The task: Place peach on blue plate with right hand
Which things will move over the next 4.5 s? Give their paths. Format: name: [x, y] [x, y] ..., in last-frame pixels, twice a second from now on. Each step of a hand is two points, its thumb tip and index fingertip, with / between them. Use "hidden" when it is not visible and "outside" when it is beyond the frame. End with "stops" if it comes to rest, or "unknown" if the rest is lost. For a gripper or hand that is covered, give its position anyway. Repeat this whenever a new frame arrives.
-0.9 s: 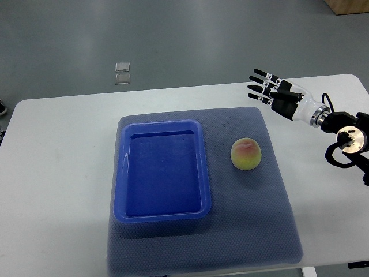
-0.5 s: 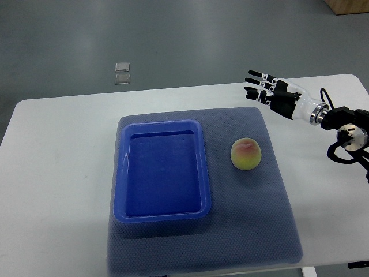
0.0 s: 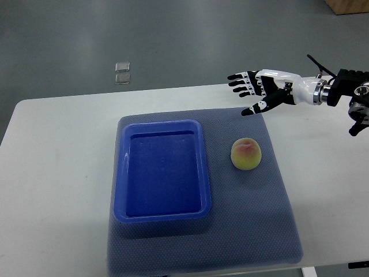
yellow-red peach: [246, 154] [246, 154] [246, 154] [245, 153] [243, 152] [186, 149] [157, 170] stops
white and black robot hand: [242, 114]/[228, 78] [254, 141]/[223, 109] [263, 162]/[229, 134] [256, 166]/[224, 137] [254, 166]/[228, 143] [198, 162]/[169, 140] [170, 182]/[139, 163] [171, 182]/[136, 162] [179, 132]/[153, 92] [226, 109]/[206, 80]

